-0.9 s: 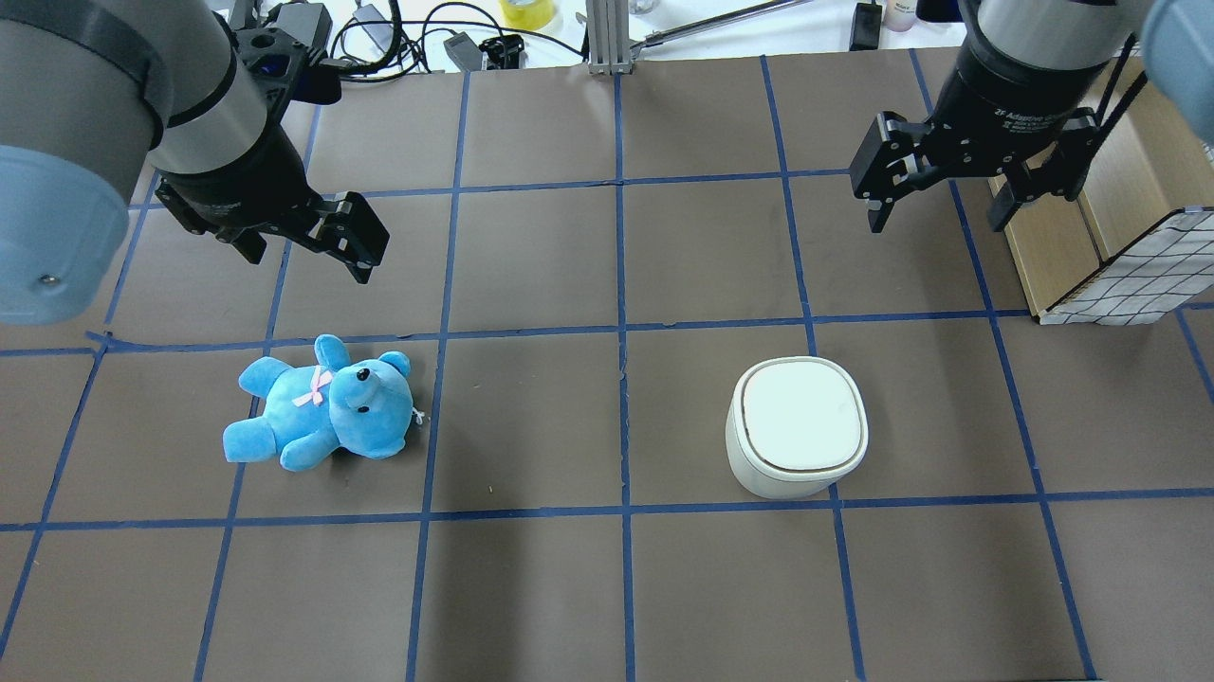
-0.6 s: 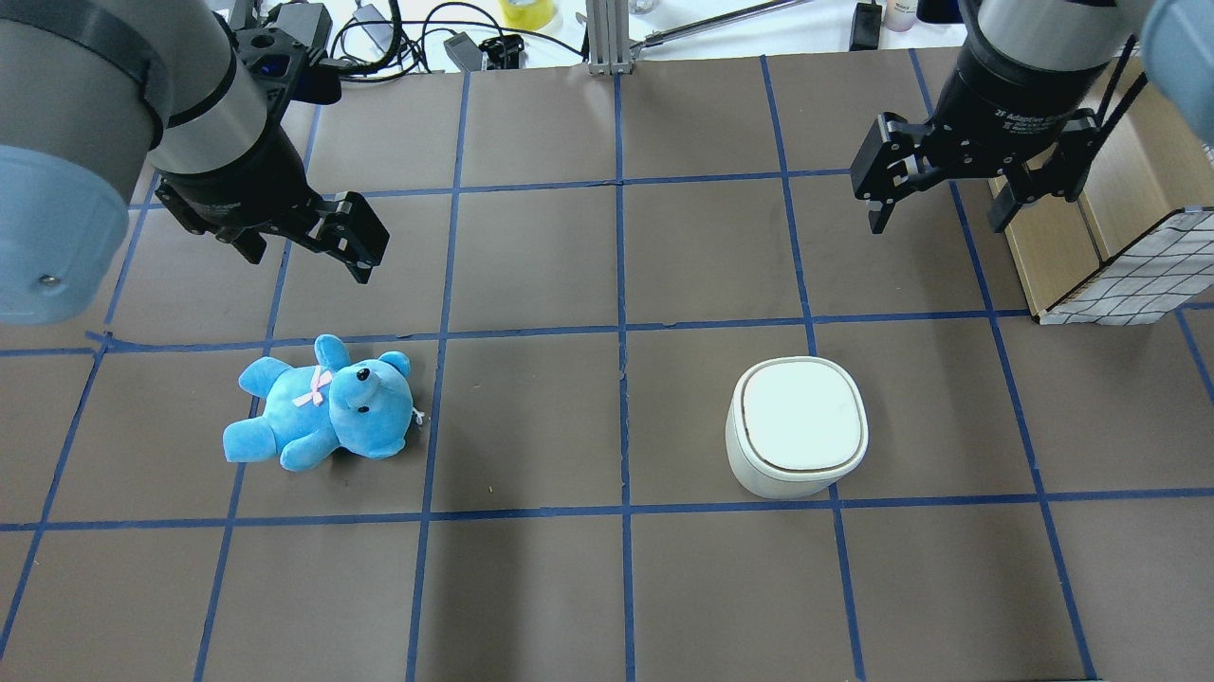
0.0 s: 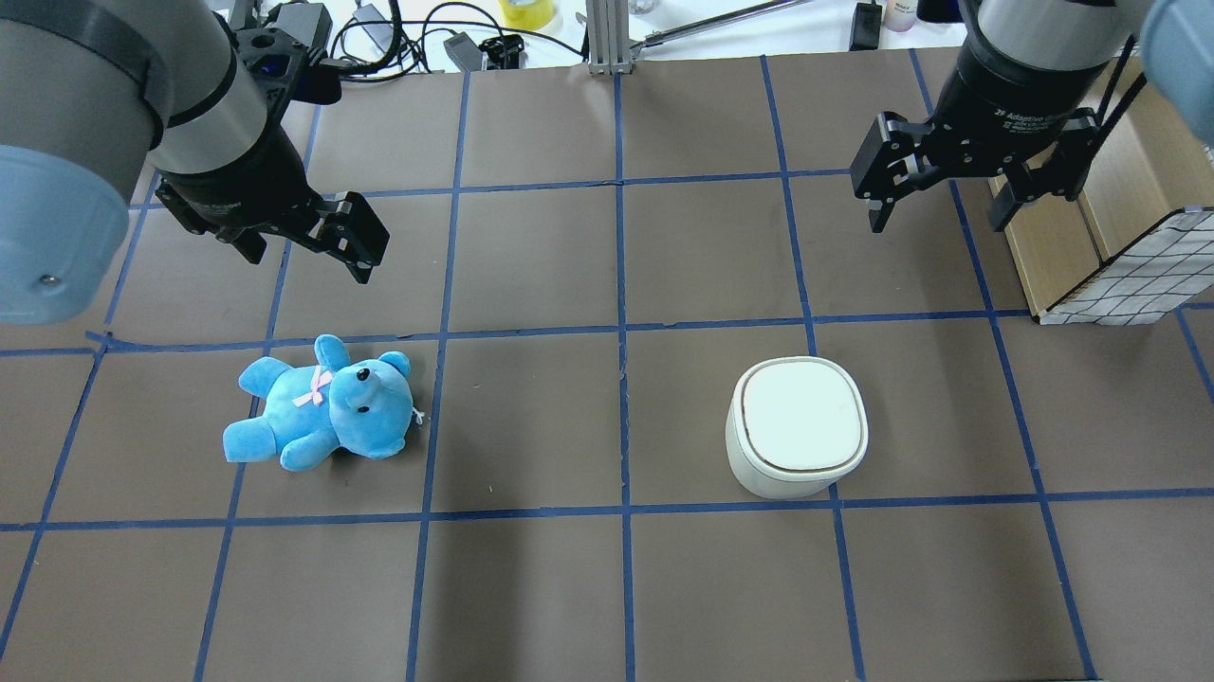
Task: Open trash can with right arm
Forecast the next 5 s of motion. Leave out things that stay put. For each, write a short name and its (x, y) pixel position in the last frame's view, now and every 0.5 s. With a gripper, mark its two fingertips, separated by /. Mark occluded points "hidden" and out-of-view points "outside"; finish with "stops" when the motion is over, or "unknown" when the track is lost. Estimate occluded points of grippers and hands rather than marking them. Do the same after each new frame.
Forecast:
robot's right gripper: (880, 225)/(991, 225) (880, 223)/(992, 223) (882, 227)/(994, 226) (882, 229)/(994, 228) (882, 231)/(994, 230) (882, 232)/(993, 231) (881, 234)/(992, 233) (879, 238)/(990, 237) (895, 267)/(940, 267) (903, 310)/(904, 310) (886, 364)/(886, 364)

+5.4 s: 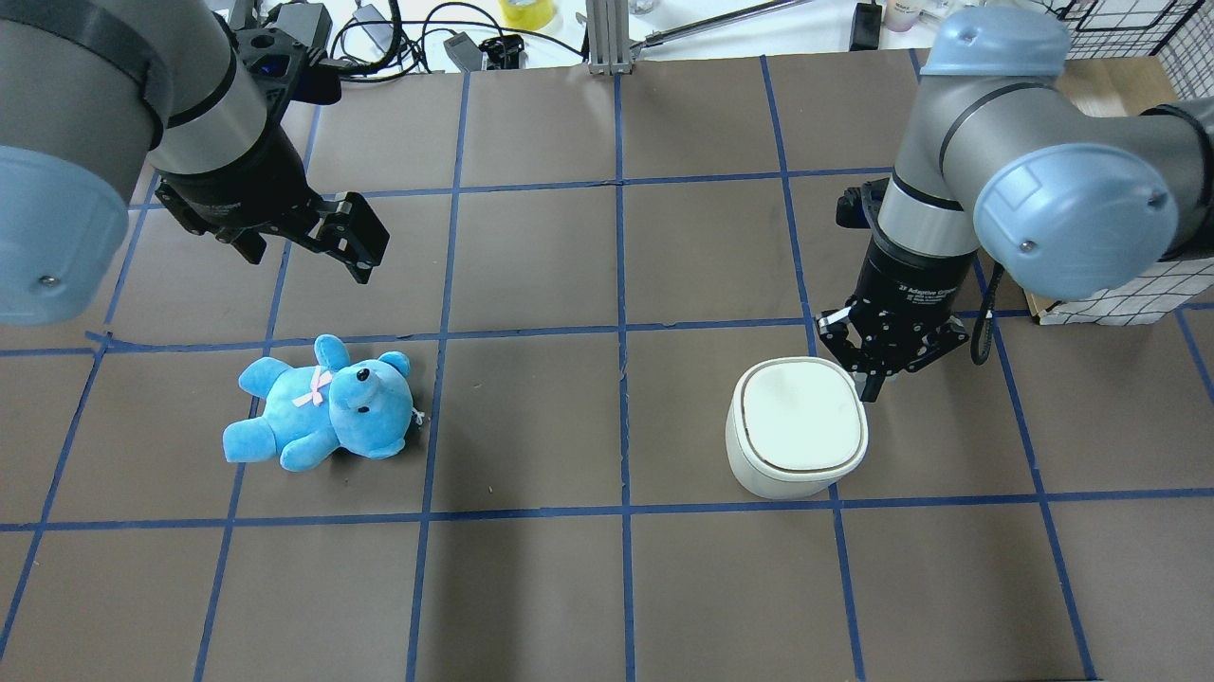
robot's right gripper: (867, 396)/(868, 396) (859, 408)/(859, 408) (854, 422)/(855, 422) (848, 428)/(848, 428) (842, 427)/(843, 427) (856, 378)/(863, 379) (868, 250)/(962, 250) (876, 190)/(984, 190) (869, 180)/(977, 180) stops

